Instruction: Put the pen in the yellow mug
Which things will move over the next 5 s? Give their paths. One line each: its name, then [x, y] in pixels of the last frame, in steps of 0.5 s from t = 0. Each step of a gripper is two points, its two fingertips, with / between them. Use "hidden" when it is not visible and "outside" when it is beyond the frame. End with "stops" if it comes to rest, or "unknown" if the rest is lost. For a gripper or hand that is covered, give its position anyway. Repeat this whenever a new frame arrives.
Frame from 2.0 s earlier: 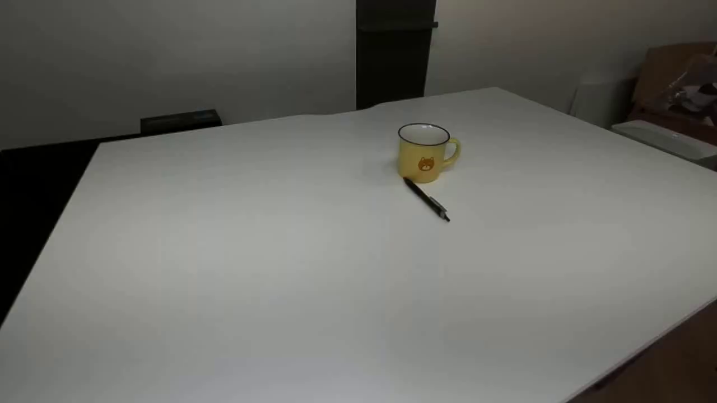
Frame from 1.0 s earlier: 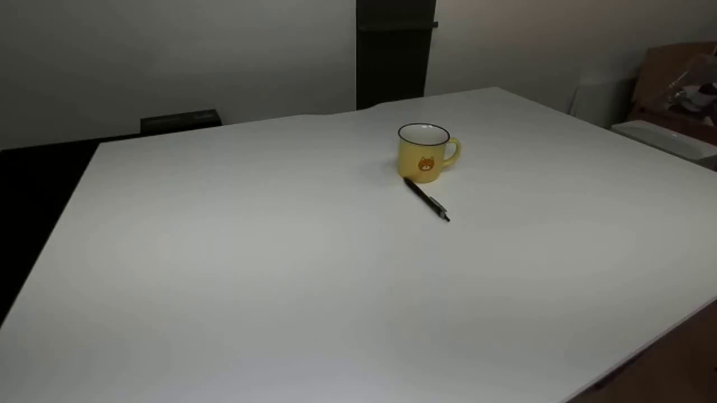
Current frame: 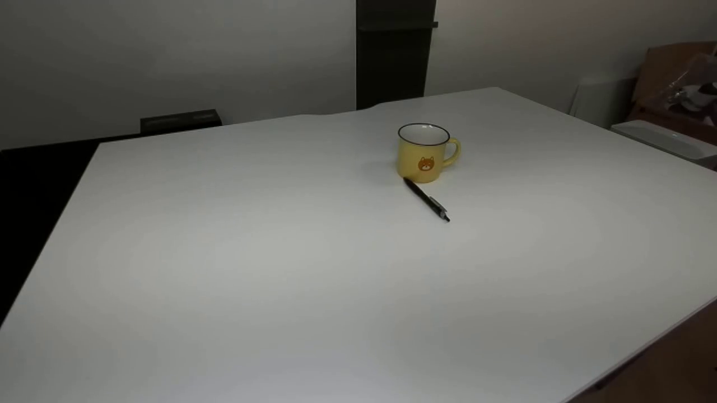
gripper: outside outside [502, 24]/[454, 30] [490, 66]/[445, 73] [472, 92]/[429, 105] [451, 129]/[411, 146] [434, 149]/[394, 163] [442, 154]/[403, 170] [452, 167]/[415, 185] [454, 170]/[418, 189] [445, 173]/[411, 192]

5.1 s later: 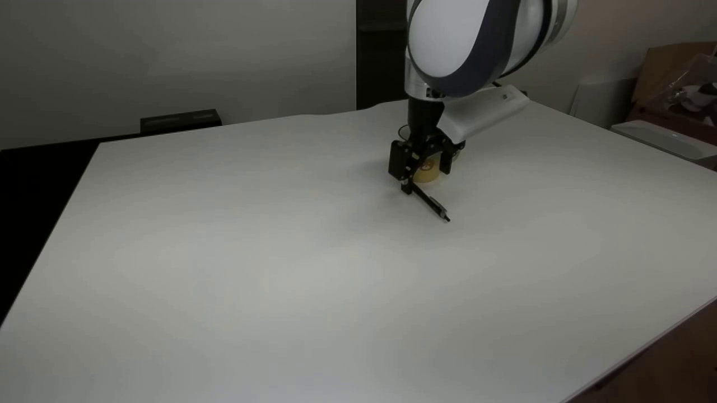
black pen: [427, 199] [429, 198] [431, 198] [427, 199] [417, 194] [423, 154] [451, 102] [475, 75] [485, 73] [491, 70] [466, 67]
gripper: [442, 172]/[408, 191] [433, 178]/[399, 197] [421, 185]/[399, 198] [409, 187]/[403, 191] [398, 182]/[393, 185] [395, 146]/[389, 149] [426, 85]/[419, 86] [456, 69]/[450, 68] [461, 78]/[454, 78] [472, 76]/[465, 75] [450, 76]/[443, 75]

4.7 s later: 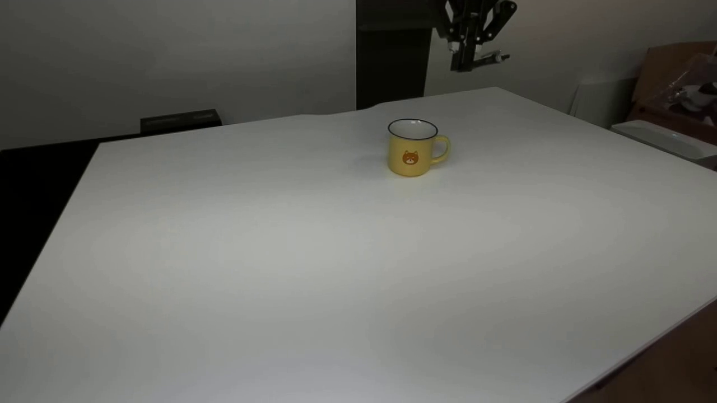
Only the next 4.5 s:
black pen: [481, 63] [453, 71] [432, 84] [424, 91] [427, 96] [427, 104] [427, 110] [427, 118] [429, 121] [425, 127]
gripper: [464, 72]/[457, 72] [439, 85]/[432, 84] [425, 100]/[418, 98] [417, 105]/[411, 103] [423, 111]/[417, 109] [423, 117]/[417, 116] [422, 124]/[416, 122] [423, 130]/[417, 128] [425, 132]/[419, 131] [427, 135]/[417, 132]

